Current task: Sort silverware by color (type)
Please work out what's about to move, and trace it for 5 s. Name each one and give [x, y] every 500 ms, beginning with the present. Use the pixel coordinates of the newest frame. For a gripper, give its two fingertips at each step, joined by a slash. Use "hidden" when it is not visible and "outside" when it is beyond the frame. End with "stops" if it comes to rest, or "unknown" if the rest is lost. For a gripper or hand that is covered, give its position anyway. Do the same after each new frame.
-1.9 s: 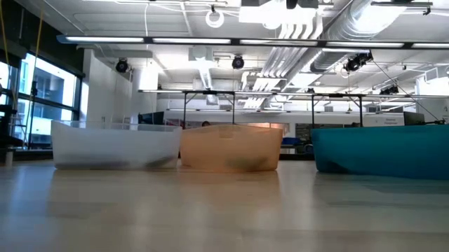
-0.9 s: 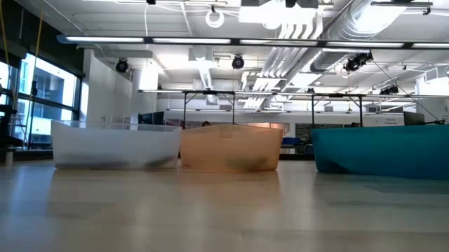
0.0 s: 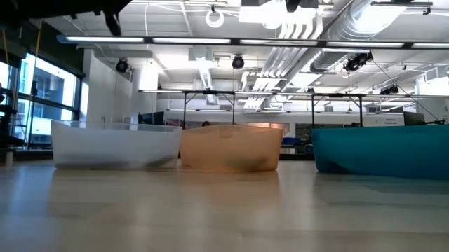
robot's left gripper: outside [134, 12]/[134, 12] [126, 31]/[126, 31] [118, 45]/[118, 45] [117, 62]/[117, 62] stops
robot's right gripper: outside outside outside outside outside outside [342, 20]/[342, 20] [351, 37]/[351, 37] [351, 61]/[351, 61] [348, 67]/[348, 67] [344, 84]/[344, 84]

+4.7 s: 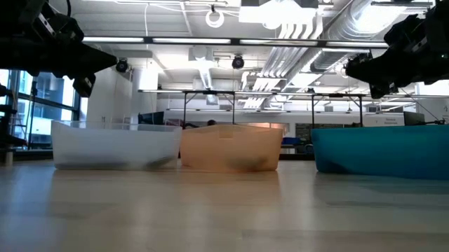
robot's left gripper: [118, 63]/[118, 63] [118, 63]/[118, 63] [118, 63]/[118, 63] [112, 56]/[112, 56] [108, 53]/[108, 53] [109, 55]/[109, 55] stops
robot's right gripper: [346, 72]/[346, 72] [344, 85]/[344, 85] [344, 85]/[344, 85] [344, 85]/[344, 85] [344, 85]/[344, 85] [344, 85]/[344, 85] [344, 85]/[344, 85] [348, 59]/[348, 59] [352, 63]/[352, 63] stops

